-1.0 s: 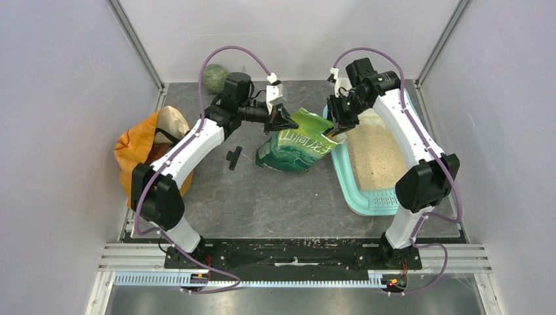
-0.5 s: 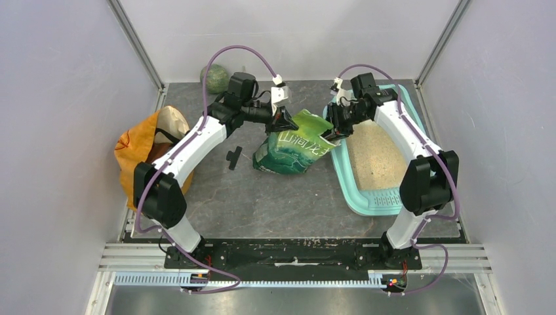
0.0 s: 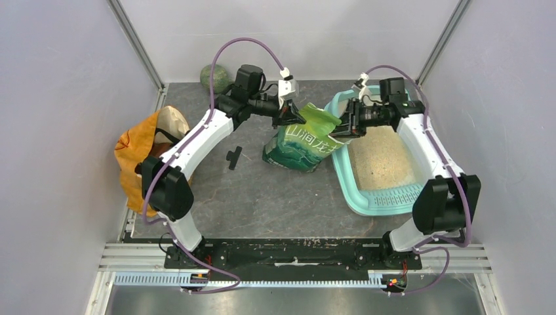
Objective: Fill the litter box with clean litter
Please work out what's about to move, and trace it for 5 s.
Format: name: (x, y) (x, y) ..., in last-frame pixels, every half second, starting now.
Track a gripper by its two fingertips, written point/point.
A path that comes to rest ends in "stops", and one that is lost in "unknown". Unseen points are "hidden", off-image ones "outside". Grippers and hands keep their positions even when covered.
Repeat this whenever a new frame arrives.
green litter bag: (303, 140) (311, 141) (312, 141) (312, 141) (312, 141) (312, 141) (312, 141) (312, 142) (308, 146) (300, 151) (296, 156)
orange plastic scoop: hidden (341, 137) (352, 141) (357, 140) (361, 140) (362, 141) (363, 141) (361, 140) (347, 135) (332, 132) (329, 132)
robot's left gripper: (306, 121)/(306, 121) (312, 123)/(312, 123) (312, 124)/(312, 124) (312, 124)/(312, 124) (312, 124)/(312, 124) (313, 124)/(313, 124) (313, 124)/(313, 124) (314, 124)/(314, 124) (303, 129)/(303, 129) (283, 136)/(283, 136) (278, 145)/(278, 145)
robot's right gripper: (328, 133)/(330, 135) (348, 136)/(350, 138) (362, 142)/(364, 144) (371, 141)/(371, 144) (376, 142)/(377, 145) (378, 144)/(378, 147) (378, 144)/(379, 147) (377, 141)/(378, 144) (359, 133)/(363, 134) (341, 133)/(345, 132) (342, 132)/(346, 130)

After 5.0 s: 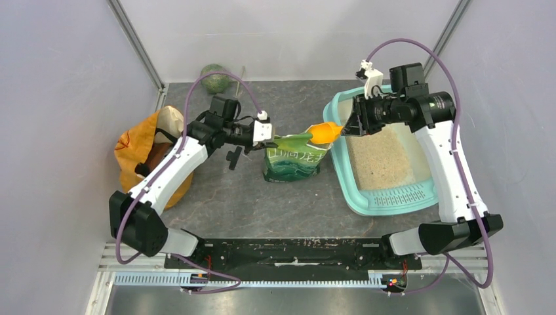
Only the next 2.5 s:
orange plastic scoop: (329, 132) (328, 125) (324, 117) (317, 114) (325, 102) (297, 103)
robot's left gripper: (278, 146)/(278, 146) (276, 153)/(276, 153) (276, 141)/(275, 153) (276, 129)/(278, 149) (265, 92)/(277, 115) (213, 75)/(236, 80)
robot's right gripper: (343, 131)/(347, 130) (349, 128)/(353, 126) (339, 117)/(344, 117) (333, 115)/(336, 115) (338, 104)/(342, 105) (334, 85)/(336, 85)

